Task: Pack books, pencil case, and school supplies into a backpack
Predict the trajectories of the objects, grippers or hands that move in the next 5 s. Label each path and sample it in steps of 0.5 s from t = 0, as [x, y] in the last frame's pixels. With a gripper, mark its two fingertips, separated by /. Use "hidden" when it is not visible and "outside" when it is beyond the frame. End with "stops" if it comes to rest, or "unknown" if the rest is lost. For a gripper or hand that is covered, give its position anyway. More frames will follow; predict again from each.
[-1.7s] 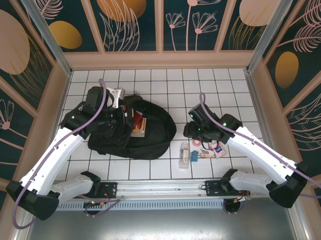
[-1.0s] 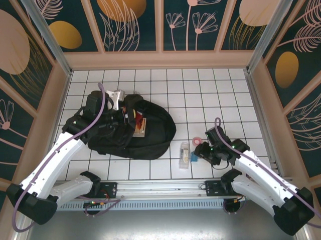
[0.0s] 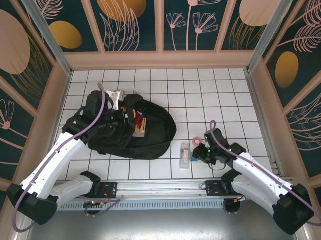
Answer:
small blue sharpener: [194, 156] [195, 156] [187, 137] [182, 124] hidden hidden hidden hidden hidden hidden hidden
left gripper: [135, 112]/[135, 116] [135, 112]/[135, 116] [136, 110]/[136, 114] [135, 108]/[135, 112] [133, 106]/[133, 110] [130, 106]/[130, 110] [127, 106]/[128, 110] [128, 109]/[128, 112] [131, 109]/[131, 113] [133, 109]/[133, 113] [133, 109]/[134, 113]
right gripper: [192, 155]/[201, 158] [193, 155]/[199, 158] [187, 137]/[190, 141] [169, 121]/[171, 126] [136, 116]/[137, 121] [134, 114]/[135, 121] [132, 113]/[133, 121] [140, 110]/[141, 119] [181, 130]/[190, 137] [201, 135]/[213, 151] [209, 135]/[221, 159]

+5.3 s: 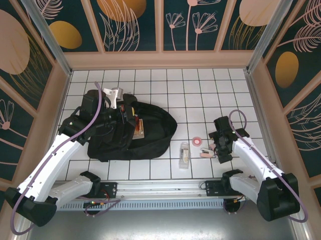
black backpack: [131, 130] [131, 130] [131, 130] [131, 130] [131, 130] [129, 130] [127, 131] [124, 131] [126, 132] [128, 133] [129, 133]
pink tissue pack: [218, 149] [218, 149] [218, 149] [210, 127] [169, 113] hidden hidden hidden hidden hidden hidden
left gripper: [133, 109]/[134, 113] [133, 109]/[134, 113] [133, 109]/[134, 113] [133, 109]/[133, 113] [129, 108]/[130, 112] [127, 107]/[127, 111] [125, 106]/[126, 110] [124, 105]/[124, 109] [125, 107]/[125, 111] [126, 109]/[127, 113] [130, 111]/[131, 115]
right gripper: [210, 136]/[221, 160] [210, 139]/[220, 159] [211, 141]/[220, 159] [203, 121]/[213, 136] [162, 106]/[168, 119] [135, 108]/[138, 119] [130, 112]/[132, 122] [124, 115]/[126, 125] [130, 111]/[132, 122] [135, 109]/[136, 119] [162, 125]/[173, 132]

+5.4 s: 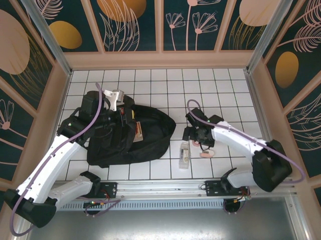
left gripper: [133, 113]/[134, 116] [133, 113]/[134, 116] [133, 113]/[134, 116] [133, 113]/[133, 116] [132, 112]/[133, 116] [132, 112]/[132, 116] [128, 111]/[129, 115] [125, 111]/[126, 115] [124, 110]/[124, 114] [123, 111]/[124, 115] [134, 118]/[134, 121]
right gripper: [184, 139]/[202, 143] [185, 140]/[203, 144] [187, 141]/[203, 145] [188, 142]/[204, 145] [189, 136]/[199, 139] [174, 114]/[181, 118] [151, 115]/[157, 120] [129, 115]/[132, 121] [123, 113]/[126, 121] [126, 110]/[129, 120] [137, 113]/[138, 124]

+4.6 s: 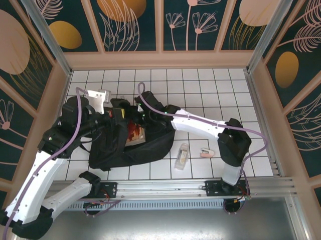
clear plastic case: [182, 157] [182, 157] [182, 157] [182, 157] [183, 157] [184, 157] [185, 154] [187, 145] [163, 130] [143, 124] [138, 132]
left gripper: [123, 111]/[124, 115] [134, 117]/[134, 121] [131, 116]/[131, 120] [127, 114]/[127, 118] [128, 115]/[128, 119] [128, 115]/[129, 119] [129, 116]/[129, 119] [129, 116]/[130, 119] [131, 116]/[131, 120] [131, 116]/[131, 120] [132, 110]/[132, 114]
right gripper: [126, 109]/[129, 120] [142, 116]/[144, 127] [175, 139]/[188, 147] [174, 154]/[192, 163] [174, 156]/[191, 164] [175, 159]/[191, 165] [176, 158]/[190, 163] [176, 150]/[191, 157] [156, 133]/[166, 140] [139, 125]/[145, 131] [134, 133]/[140, 138]

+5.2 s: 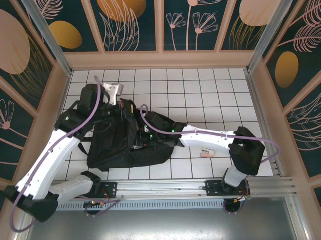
black backpack: [129, 137] [137, 127] [143, 127] [139, 127] [135, 127] [136, 128] [136, 128] [136, 129] stops
orange-covered book: [137, 139] hidden [146, 128] [143, 128] [140, 128] [141, 128] [141, 128] [141, 129] [141, 130] stops
left gripper: [133, 106]/[133, 110] [149, 96]/[149, 100] [143, 106]/[143, 109] [140, 106]/[140, 109] [137, 106]/[137, 109] [136, 107]/[136, 111] [137, 107]/[137, 112] [137, 108]/[137, 112] [136, 108]/[136, 112] stops
right gripper: [134, 135]/[140, 140] [136, 130]/[140, 136] [138, 122]/[140, 130] [138, 119]/[139, 129] [137, 116]/[138, 127] [152, 112]/[154, 122] [183, 132]/[195, 140] [193, 139]/[207, 154] [197, 141]/[210, 164] [198, 143]/[210, 165] [199, 145]/[209, 162]

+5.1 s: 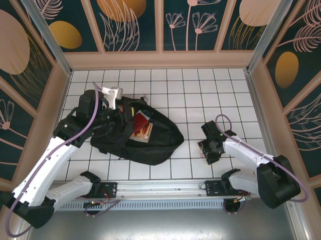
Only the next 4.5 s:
pink mini stapler: [207, 153] [207, 150] [206, 148] [206, 148] [206, 148] [206, 146] [206, 145] [206, 143] hidden hidden
right gripper: [200, 145]/[209, 162] [199, 142]/[209, 157] [199, 139]/[210, 153] [196, 137]/[213, 155] [197, 142]/[211, 155] [199, 142]/[209, 152] [200, 140]/[209, 151] [195, 136]/[204, 146] [169, 121]/[173, 129] [144, 118]/[146, 125]

